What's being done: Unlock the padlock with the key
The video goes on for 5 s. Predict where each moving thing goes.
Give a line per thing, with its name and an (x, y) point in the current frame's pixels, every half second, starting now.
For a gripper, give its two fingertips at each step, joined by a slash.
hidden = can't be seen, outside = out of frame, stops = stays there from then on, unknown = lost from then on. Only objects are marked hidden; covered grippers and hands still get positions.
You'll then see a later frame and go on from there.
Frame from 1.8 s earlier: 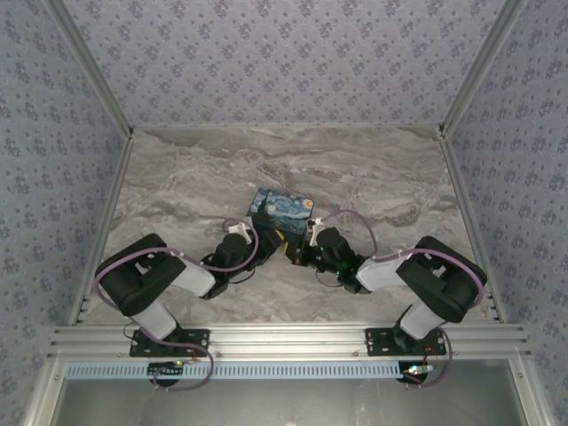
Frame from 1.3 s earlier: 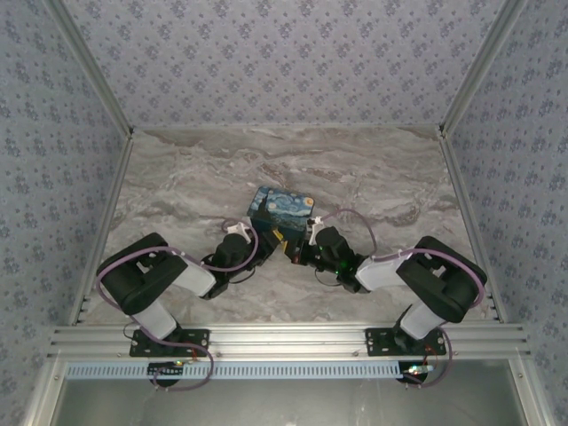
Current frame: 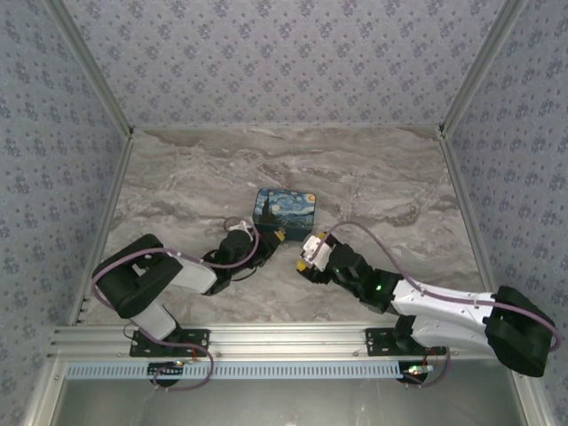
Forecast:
robot's left gripper: (281, 238)/(281, 238) (281, 237)/(282, 237) (281, 236)/(282, 236) (281, 237)/(281, 236) (282, 236)/(282, 235) (281, 235)/(282, 234) (280, 237)/(283, 233) (261, 230)/(270, 217) (224, 202)/(238, 188) (239, 219)/(258, 210) (247, 219)/(263, 211)
robot's right gripper: (300, 260)/(316, 239) (299, 263)/(307, 246) (293, 254)/(298, 243) (286, 247)/(291, 239) (288, 243)/(289, 240) (288, 241)/(289, 241) (288, 244)/(288, 243) stops

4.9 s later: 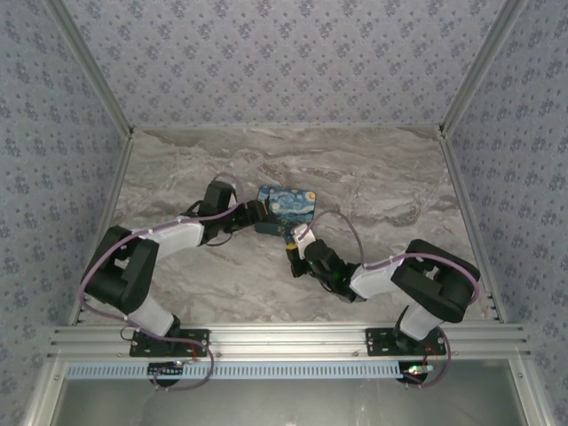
Starry Night tin box: (285, 211) (284, 210) (279, 209) (278, 210) (277, 211) (277, 214) stops
small metal key: (291, 243) (291, 243) (292, 243) (295, 243) (292, 245) (292, 249) (290, 250) (287, 251) (285, 252) stops
robot's left gripper: (246, 220)/(263, 212) (247, 220)/(262, 213) (244, 223)/(259, 215) (244, 224)/(258, 216) (243, 226)/(258, 218) (246, 232)/(262, 225) stops
robot's right gripper: (289, 247)/(290, 246) (290, 247)/(291, 247) (291, 245)/(291, 246) (296, 245)/(300, 247) (299, 242)/(313, 244) (297, 231)/(315, 232) (289, 236)/(303, 235) (281, 238)/(293, 236) (281, 241)/(289, 239) stops

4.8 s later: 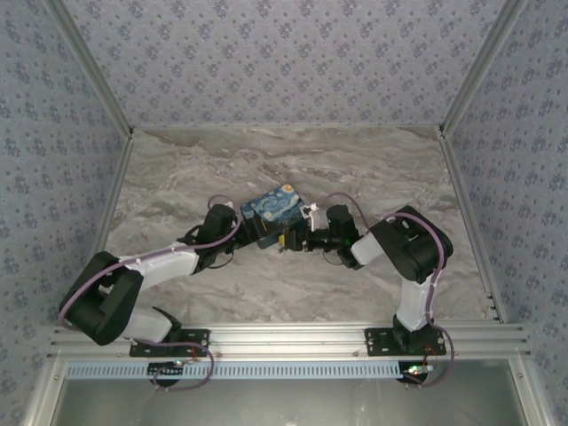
small teal padlock: (283, 241) (285, 243) (288, 243) (291, 237) (296, 228) (307, 235) (319, 261) (326, 276) stops
small metal key: (280, 251) (282, 252) (287, 253) (289, 247) (293, 237) (305, 244) (319, 270) (328, 285) stops
robot's left gripper: (246, 235)/(261, 227) (246, 235)/(261, 227) (245, 235)/(261, 228) (246, 235)/(261, 228) (245, 236)/(261, 228) (242, 233)/(257, 225) (232, 230)/(252, 221) (222, 225)/(244, 215) (217, 226)/(239, 217) (188, 213)/(217, 207) (167, 219)/(200, 216)
robot's right gripper: (280, 238)/(287, 236) (284, 238)/(287, 237) (288, 237)/(288, 237) (293, 233)/(293, 233) (297, 222)/(298, 222) (309, 227)/(310, 227) (326, 256)/(326, 256) (326, 271)/(327, 271) (320, 263)/(329, 263) (361, 220)/(390, 222) (388, 222)/(418, 229)

